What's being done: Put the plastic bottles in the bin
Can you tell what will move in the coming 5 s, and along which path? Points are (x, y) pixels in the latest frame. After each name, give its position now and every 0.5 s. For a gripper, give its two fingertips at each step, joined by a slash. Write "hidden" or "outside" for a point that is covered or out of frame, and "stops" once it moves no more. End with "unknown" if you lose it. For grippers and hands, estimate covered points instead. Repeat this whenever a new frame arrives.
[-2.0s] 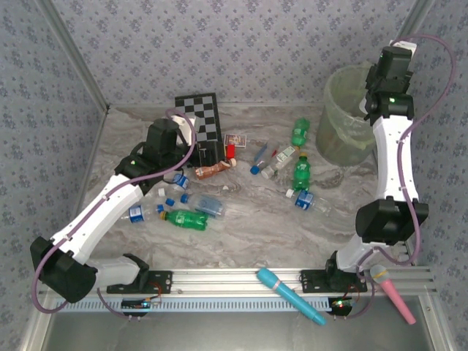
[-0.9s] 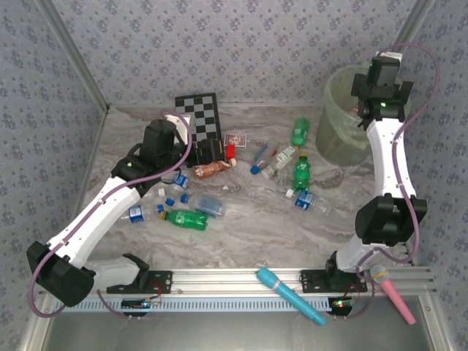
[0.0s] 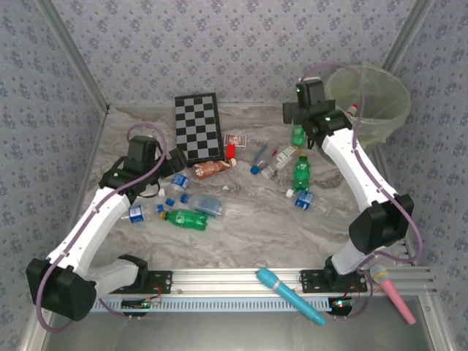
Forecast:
blue-tinted bottle with blue cap: (204, 205) (204, 205) (204, 205) (204, 205) (205, 204) (208, 199) (226, 174) (279, 124) (351, 82) (397, 72) hidden
green bottle with yellow cap: (185, 219) (185, 219) (185, 219) (185, 219) (183, 224) (180, 229) stops
robot's left gripper: (155, 169)/(179, 158) (149, 180)/(172, 167) (141, 191)/(165, 176) (140, 199)/(164, 185) (140, 199)/(164, 184) (140, 199)/(164, 184) (152, 190)/(175, 177) (182, 162)/(206, 157) (191, 149)/(215, 146) stops
robot's right gripper: (294, 109)/(324, 108) (253, 139)/(279, 135) (214, 183)/(231, 168) (206, 209)/(218, 192) (207, 212)/(218, 196) (209, 210)/(217, 198) (223, 186)/(234, 176) (274, 134)/(289, 131) (346, 92)/(363, 97) (383, 84)/(399, 91) (377, 85)/(407, 96)

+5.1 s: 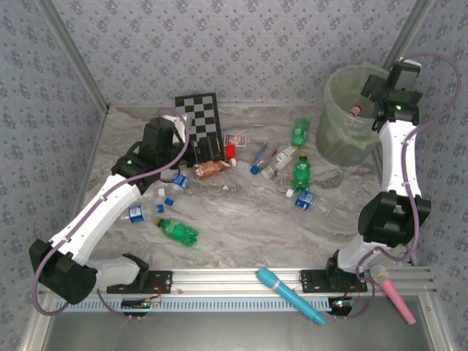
green bottle with yellow cap: (177, 231) (178, 230) (178, 230) (178, 230) (178, 230) (178, 230) (180, 229) (185, 207) (198, 189) (210, 171) (229, 152)
robot's left gripper: (191, 146)/(215, 144) (187, 149)/(211, 146) (155, 179)/(179, 167) (133, 205)/(151, 189) (146, 226)/(159, 210) (163, 238)/(176, 221) (173, 237)/(185, 222) (180, 208)/(191, 200) (199, 166)/(214, 165) (210, 153)/(225, 156) (215, 156)/(229, 159)
robot's right gripper: (376, 84)/(406, 96) (355, 82)/(386, 90) (298, 109)/(329, 109) (252, 131)/(280, 123) (248, 132)/(275, 124) (248, 137)/(275, 129) (258, 139)/(286, 130) (260, 140)/(287, 132) (253, 122)/(270, 121) (223, 129)/(233, 130) (217, 134)/(226, 135)

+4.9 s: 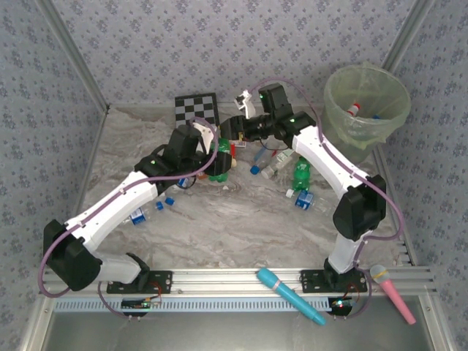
green bottle with yellow cap: (220, 156) (264, 135) (308, 114) (341, 97) (358, 89) (349, 106) (344, 115) hidden (344, 115) stops
clear bottle with blue label: (139, 215) (139, 215) (139, 215) (139, 215) (139, 215) (139, 215) (139, 215) (139, 215) (139, 215) (143, 213) (164, 205)
clear bottle with blue label: (179, 184) (179, 184) (179, 184) (179, 184) (179, 184) (179, 184) (179, 184) (179, 184) (179, 184) (181, 183) (194, 181)
robot's left gripper: (214, 155)/(229, 158) (212, 153)/(235, 158) (208, 144)/(233, 149) (207, 143)/(232, 148) (201, 140)/(227, 144) (195, 141)/(222, 143) (181, 144)/(207, 141) (143, 175)/(166, 161) (114, 209)/(133, 188) (124, 225)/(140, 202) (156, 214)/(175, 197)
robot's right gripper: (218, 134)/(227, 135) (222, 130)/(227, 131) (290, 96)/(297, 98) (362, 71)/(373, 75) (372, 58)/(383, 61) (343, 69)/(370, 75) (344, 67)/(375, 74) (296, 88)/(327, 87) (277, 99)/(307, 95) (276, 102)/(306, 98) (275, 105)/(305, 101)

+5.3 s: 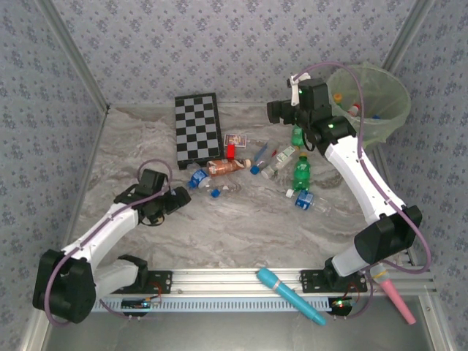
clear bottle with blue label: (176, 200) (180, 201) (184, 202) (186, 203) (185, 197) (192, 164) (205, 148) (206, 148) (208, 148) (254, 123) (326, 93)
robot's left gripper: (163, 213)/(185, 199) (152, 207)/(177, 198) (163, 198)/(188, 193) (173, 210)/(193, 207) (177, 207)/(191, 206) (183, 169)/(198, 170) (195, 155)/(210, 157) (196, 155)/(211, 158) (195, 155)/(214, 158) (188, 151)/(215, 154) (187, 150)/(214, 153)
robot's right gripper: (274, 106)/(303, 101) (275, 106)/(304, 101) (276, 106)/(306, 102) (276, 107)/(306, 103) (273, 108)/(302, 104) (249, 103)/(262, 104) (214, 123)/(223, 124) (207, 125)/(215, 125) (208, 125)/(212, 125) (256, 97)/(262, 98) (353, 70)/(360, 74)

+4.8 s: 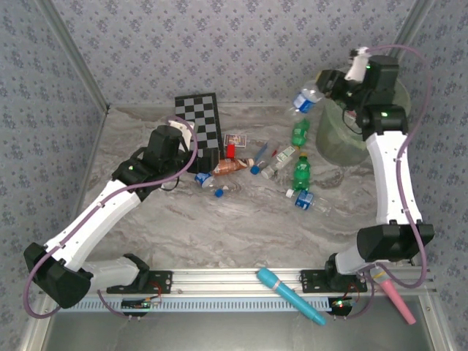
clear bottle with blue label: (305, 100) (358, 83) (358, 83) (354, 97) (351, 102) stops
unlabelled clear bottle with white cap: hidden hidden (143, 197) (143, 197) (143, 197) (143, 197) (144, 198) (154, 202) (166, 208) (175, 209) (174, 205)
robot's left gripper: (187, 150)/(214, 153) (188, 150)/(214, 153) (187, 148)/(214, 151) (178, 150)/(206, 150) (147, 159)/(173, 151) (112, 186)/(133, 168) (118, 196)/(135, 176) (141, 204)/(158, 185) (156, 213)/(177, 199) (163, 221)/(183, 214) (165, 215)/(180, 211)
robot's right gripper: (319, 77)/(326, 79) (379, 59)/(387, 63) (367, 59)/(376, 62) (349, 60)/(380, 66) (318, 59)/(351, 61) (275, 87)/(305, 80) (274, 94)/(305, 86) (275, 94)/(306, 85) (272, 99)/(302, 92) (263, 103)/(292, 95) (260, 107)/(284, 102)

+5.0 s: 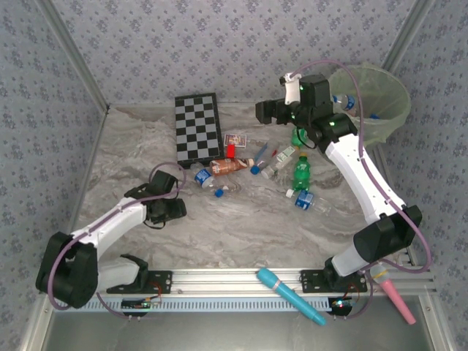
unlabelled clear bottle with white cap: (174, 205) (190, 168) (208, 144) (216, 143) (218, 144) (229, 140) (277, 120) (351, 107) (376, 100) hidden hidden
robot's left gripper: (165, 216)/(180, 211) (175, 176)/(191, 176) (201, 155)/(215, 160) (208, 155)/(222, 161) (208, 156)/(223, 161) (205, 153)/(227, 162) (202, 149)/(229, 160) (203, 147)/(230, 157) (204, 146)/(230, 156) (202, 147)/(228, 157) (198, 146)/(225, 154)
robot's right gripper: (260, 107)/(285, 102) (259, 99)/(271, 99) (231, 110)/(240, 110) (221, 113)/(228, 113) (214, 120)/(221, 119) (221, 120)/(225, 120) (289, 83)/(295, 83) (373, 68)/(383, 70) (402, 73)/(413, 74) (372, 60)/(381, 60) (360, 57)/(375, 57)

